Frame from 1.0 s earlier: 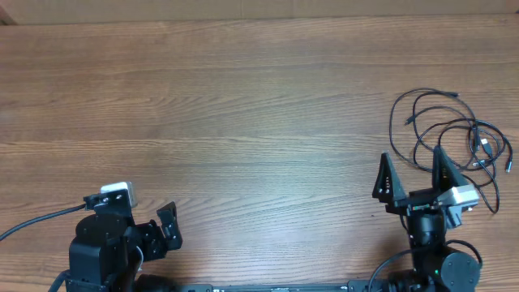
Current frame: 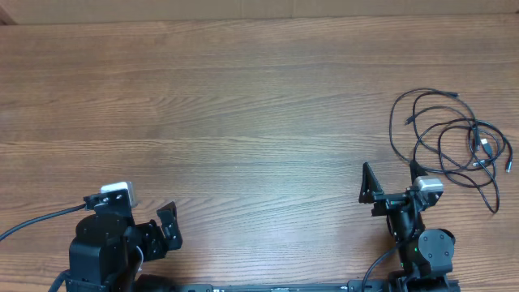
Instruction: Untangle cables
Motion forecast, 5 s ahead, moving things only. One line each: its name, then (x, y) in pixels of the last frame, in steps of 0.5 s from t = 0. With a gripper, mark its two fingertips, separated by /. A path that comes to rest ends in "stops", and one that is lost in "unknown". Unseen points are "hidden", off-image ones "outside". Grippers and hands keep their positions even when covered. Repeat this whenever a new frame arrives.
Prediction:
robot's left gripper: (125, 215)/(173, 205) (125, 215)/(173, 205) (125, 218)/(173, 208) (128, 196)/(173, 189) (126, 163)/(173, 162) (140, 169)/(184, 169) (144, 170)/(187, 173) stops

